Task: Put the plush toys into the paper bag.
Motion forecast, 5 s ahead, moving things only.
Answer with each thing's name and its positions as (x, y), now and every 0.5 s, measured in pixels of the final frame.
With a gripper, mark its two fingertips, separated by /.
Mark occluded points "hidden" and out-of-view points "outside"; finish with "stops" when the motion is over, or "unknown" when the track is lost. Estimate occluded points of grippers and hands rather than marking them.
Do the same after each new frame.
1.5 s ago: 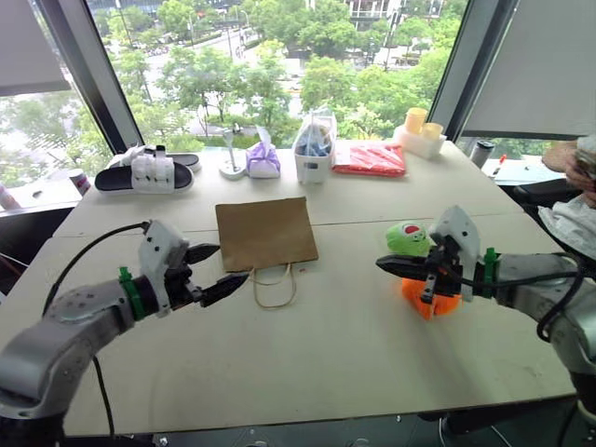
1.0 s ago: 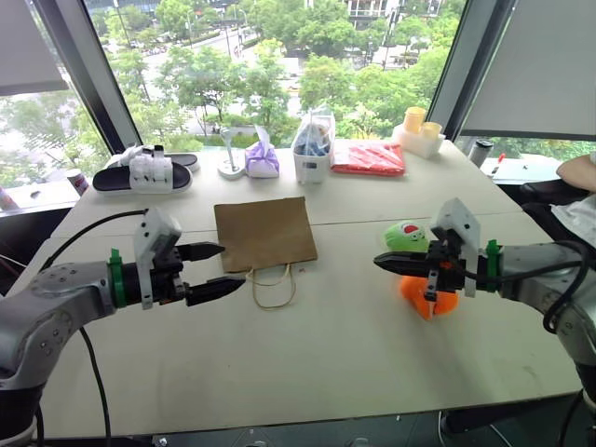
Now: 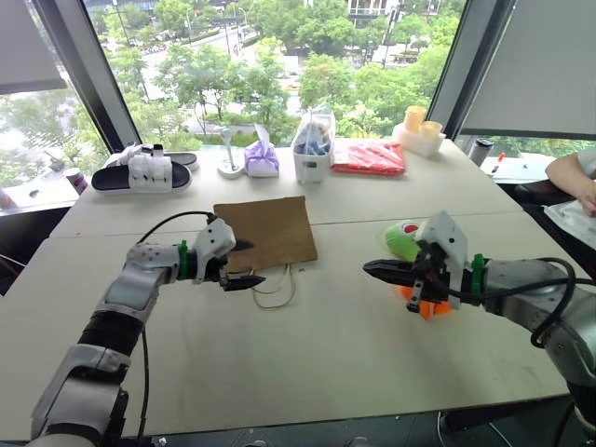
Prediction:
brown paper bag: (266, 236) (266, 236) (266, 236) (267, 238) (269, 249) (268, 258) (268, 250) (273, 259) stops
orange plush toy: (429, 292) (429, 292) (429, 292) (428, 291) (419, 287) (419, 287) (419, 287) (419, 287) (418, 284) (396, 277) (349, 268)
left gripper: (254, 245)/(266, 278) (258, 253)/(265, 280) (261, 261)/(264, 282) (272, 262)/(272, 265) (295, 232)/(295, 235) (292, 185)/(292, 188) (277, 161)/(277, 164) (305, 196)/(305, 198) (312, 198)/(312, 201) (309, 195)/(309, 198) (303, 190)/(303, 193)
right gripper: (363, 266)/(363, 268) (362, 267)/(362, 269) (362, 268)/(362, 270) (351, 268)/(351, 270) (304, 264)/(304, 266) (277, 262)/(276, 264) (291, 277)/(290, 279) (365, 254)/(356, 263) (418, 270)/(397, 287) (394, 267)/(377, 281) (347, 260)/(336, 272)

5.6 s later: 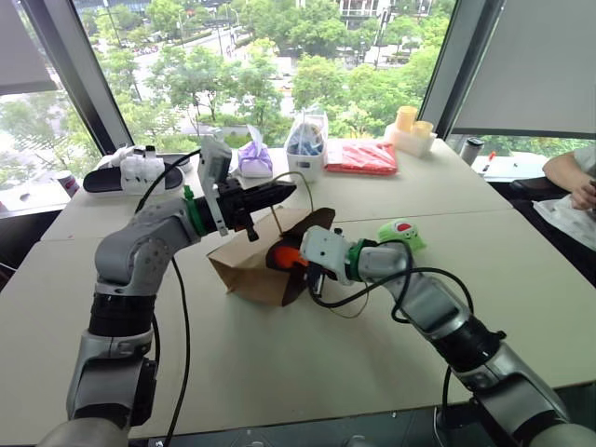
brown paper bag: (273, 256) (272, 257) (274, 258) (274, 258) (275, 257) (272, 255) (269, 255) (267, 254) (266, 252) (266, 250) (276, 243)
orange plush toy: (292, 258) (282, 260) (278, 268) (279, 269) (279, 269) (278, 266) (275, 265) (271, 264) (264, 265) stops
green plush toy: (399, 238) (399, 238) (399, 238) (399, 237) (389, 238) (341, 243) (306, 253) (297, 255) (292, 260) (290, 254) (289, 250)
left gripper: (296, 184)/(296, 187) (295, 181)/(295, 183) (294, 184)/(294, 187) (293, 184)/(293, 187) (291, 182)/(291, 185) (287, 176)/(287, 179) (283, 171)/(283, 174) (276, 168)/(277, 171) (271, 160)/(272, 163) (268, 158)/(269, 161) (265, 155)/(266, 158)
right gripper: (292, 251)/(287, 261) (281, 251)/(276, 264) (396, 214)/(370, 222) (398, 224)/(382, 231) (385, 231)/(375, 236) (334, 237)/(330, 243) (295, 242)/(291, 250) (297, 240)/(289, 253) (359, 269)/(334, 289) (345, 268)/(333, 278) (336, 245)/(334, 248)

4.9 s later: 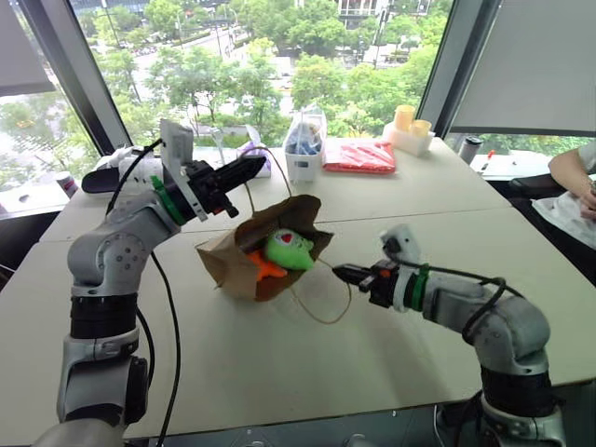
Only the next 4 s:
brown paper bag: (265, 248) (320, 223) (289, 233) (285, 230) (281, 228) (281, 228) (281, 228) (298, 224) (317, 223)
green plush toy: (289, 250) hidden (291, 223) (286, 221) (282, 219) hidden hidden hidden hidden
left gripper: (265, 156)/(266, 159) (264, 149)/(264, 152) (279, 198)/(280, 201) (242, 198)/(256, 208) (200, 208)/(224, 223) (234, 228)/(261, 248) (251, 230)/(277, 247) (268, 225)/(279, 233) (281, 223)/(283, 226)
right gripper: (333, 267)/(332, 270) (346, 157)/(346, 160) (334, 205)/(334, 208) (349, 171)/(348, 174) (373, 154)/(372, 156) (328, 234)/(327, 236) (295, 234)/(295, 237) (354, 237)/(354, 240) (399, 250)/(399, 252)

